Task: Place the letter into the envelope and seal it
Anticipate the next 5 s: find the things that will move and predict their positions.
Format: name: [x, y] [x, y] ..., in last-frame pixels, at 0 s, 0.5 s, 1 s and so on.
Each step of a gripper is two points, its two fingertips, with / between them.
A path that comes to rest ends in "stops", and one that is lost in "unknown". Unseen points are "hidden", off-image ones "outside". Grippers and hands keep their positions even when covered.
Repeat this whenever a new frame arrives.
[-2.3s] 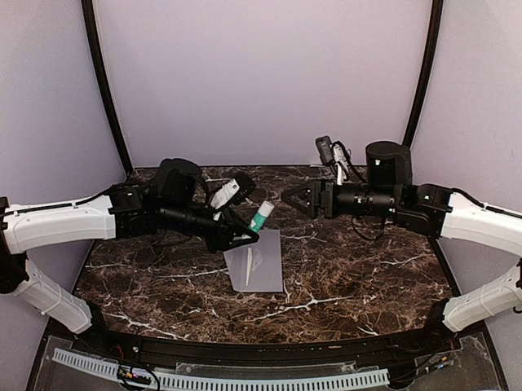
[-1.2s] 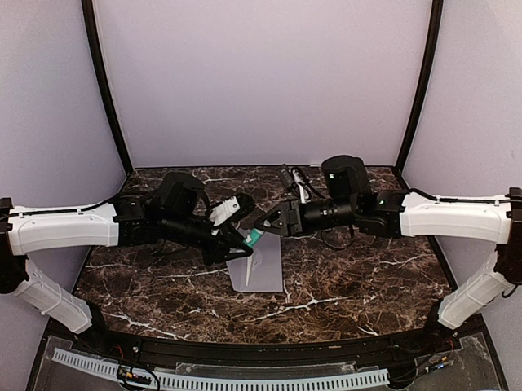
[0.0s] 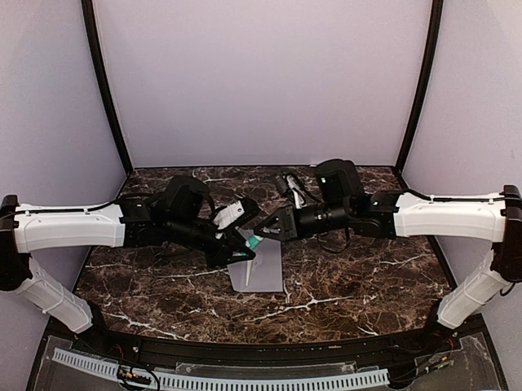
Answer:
green and white glue stick: [252, 244] [254, 242] [254, 240] [219, 204] [180, 177] [154, 169] [155, 169] [156, 169] [165, 170] [203, 180] [231, 186]
small white cap: [264, 231] [268, 229] [282, 216] [299, 201] hidden hidden hidden hidden [304, 204] stops
robot's left gripper: [250, 248]/[253, 255] [252, 245]/[255, 252] [257, 241]/[260, 248] [240, 236]/[243, 243] [160, 171]/[165, 172] [157, 175]/[162, 177] [157, 176]/[163, 177] [157, 176]/[163, 177] [168, 177]/[172, 177] [216, 188]/[217, 189] [242, 191]/[242, 193]
robot's right gripper: [256, 231]/[260, 230] [260, 228]/[264, 228] [268, 222]/[272, 222] [295, 201]/[300, 201] [304, 201]/[310, 201] [305, 198]/[310, 198] [302, 199]/[309, 198] [298, 201]/[312, 199] [297, 176]/[318, 174] [285, 177]/[295, 174] [260, 187]/[264, 184]

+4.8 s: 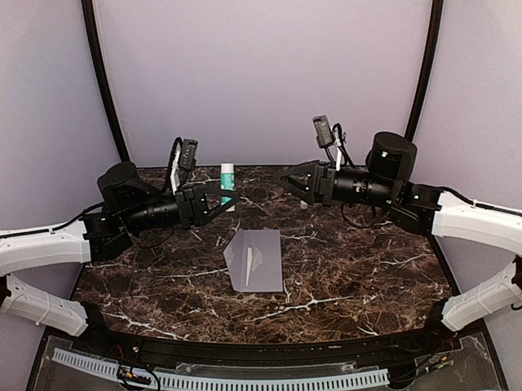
green and white glue stick: [228, 187] [235, 185] [238, 186] [241, 188] [242, 189] [245, 191] [254, 201] [257, 214] [256, 221] [255, 217] [252, 210]
robot's left gripper: [237, 193]/[238, 195] [247, 193]/[247, 195] [250, 193]/[251, 195] [253, 197]/[254, 199] [254, 197]/[254, 200] [253, 195]/[254, 201] [234, 184]/[243, 188] [249, 198]/[258, 199] [254, 200]/[259, 200] stops
robot's right gripper: [273, 177]/[278, 174] [252, 184]/[255, 182] [245, 180]/[248, 177] [241, 186]/[243, 184] [239, 186]/[240, 184] [239, 187]/[240, 185] [250, 199]/[253, 197] [252, 210]/[255, 207] [252, 218]/[254, 216] stops

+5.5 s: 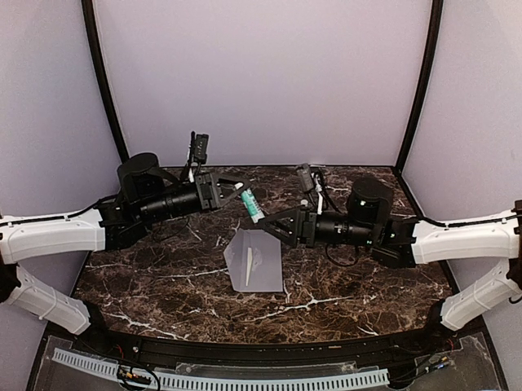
green and white glue stick: [250, 203] [243, 192] [241, 190] [242, 191] [243, 191] [245, 191] [245, 196] [243, 198] stops
robot's left gripper: [247, 184]/[249, 183] [237, 171]/[239, 169] [236, 170]/[238, 168] [240, 180]/[244, 174] [250, 188]/[251, 186] [253, 189]/[253, 189] [254, 193]/[253, 194] [249, 195]/[250, 195] stops
robot's right gripper: [259, 223]/[267, 219] [249, 201]/[254, 201] [245, 207]/[247, 206] [246, 208]/[248, 208] [247, 208]/[249, 207] [252, 209]/[252, 209] [253, 215]/[252, 215] [265, 210]/[274, 206] [246, 222]/[262, 215] [241, 224]/[249, 220] [242, 222]/[247, 219]

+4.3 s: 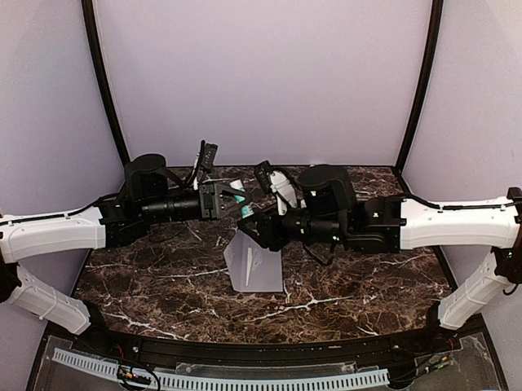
green and white glue stick: [242, 201] [242, 200] [243, 200] [243, 200] [240, 203] [240, 203] [240, 203] [243, 202] [239, 201] [226, 194] [231, 200]
robot's left gripper: [248, 199]/[251, 198] [248, 198]/[251, 197] [252, 199]/[253, 199] [253, 198]/[252, 199] [245, 201]/[248, 200] [244, 201]/[248, 200] [244, 201]/[248, 200] [250, 200]/[252, 199] [248, 198]/[249, 198] [231, 192]/[233, 191] [237, 198]/[240, 197]
robot's right gripper: [239, 224]/[250, 218] [242, 223]/[247, 220] [242, 224]/[245, 222] [247, 219]/[250, 216] [249, 220]/[263, 212] [236, 219]/[248, 213] [238, 220]/[245, 217] [244, 219]/[248, 217] [247, 220]/[251, 217] [259, 222]/[271, 214] [231, 231]/[241, 223]

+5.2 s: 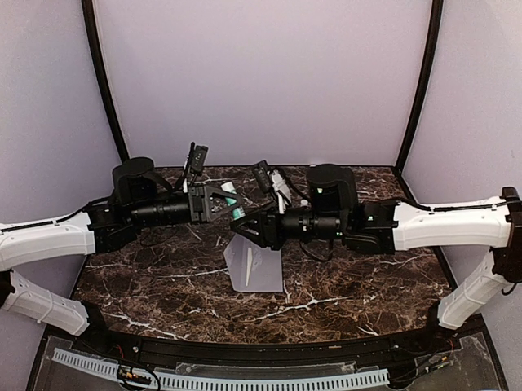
robot's left gripper: [240, 201]/[242, 200] [241, 201]/[243, 201] [242, 202]/[240, 203] [237, 198]/[235, 200] [234, 197]/[237, 196] [236, 203]/[239, 201] [236, 204]/[240, 203] [239, 206]/[241, 206] [242, 205]/[241, 207] [231, 196]/[232, 196] [228, 200]/[231, 199]
robot's right gripper: [231, 227]/[237, 222] [232, 223]/[236, 221] [231, 227]/[231, 225] [241, 216]/[242, 210] [247, 221]/[259, 213] [229, 229]/[241, 221] [230, 226]/[237, 222] [232, 228]/[238, 224] [235, 230]/[236, 228] [243, 222]/[251, 216] [231, 231]/[243, 224]

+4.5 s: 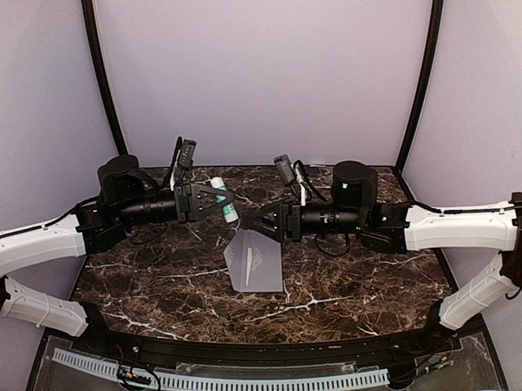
robot's right gripper: [243, 222]/[252, 216] [231, 231]/[243, 224] [222, 229]/[234, 222] [224, 228]/[229, 224] [230, 227]/[233, 225] [234, 224]/[239, 219] [217, 226]/[235, 214] [219, 225]/[230, 217] [219, 225]/[229, 218] [219, 225]/[225, 220] [222, 230]/[226, 227]

